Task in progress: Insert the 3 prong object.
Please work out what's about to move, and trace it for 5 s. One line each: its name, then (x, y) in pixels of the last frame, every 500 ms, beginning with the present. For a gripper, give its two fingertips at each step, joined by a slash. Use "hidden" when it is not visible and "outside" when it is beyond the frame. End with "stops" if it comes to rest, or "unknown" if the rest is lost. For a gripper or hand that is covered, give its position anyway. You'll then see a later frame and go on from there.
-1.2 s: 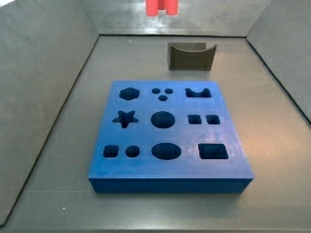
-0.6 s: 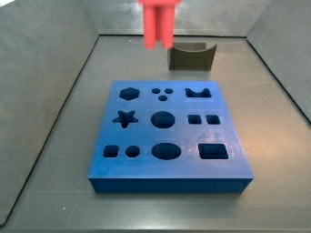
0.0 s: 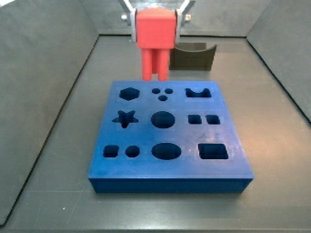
red three-prong peg: (155, 41) (155, 49) (156, 64) (158, 70) (163, 69) (163, 68) (163, 66) (163, 65) (162, 68) (161, 78) (160, 87)
gripper: (167, 39)/(143, 39) (166, 49)/(142, 48) (168, 66)/(146, 63) (168, 72)/(148, 68) (173, 72)/(155, 66) (170, 73)/(156, 64) (168, 72)/(157, 62) (168, 71)/(158, 62) (166, 75)/(157, 66) (164, 83)/(155, 74) (164, 92)/(155, 82)

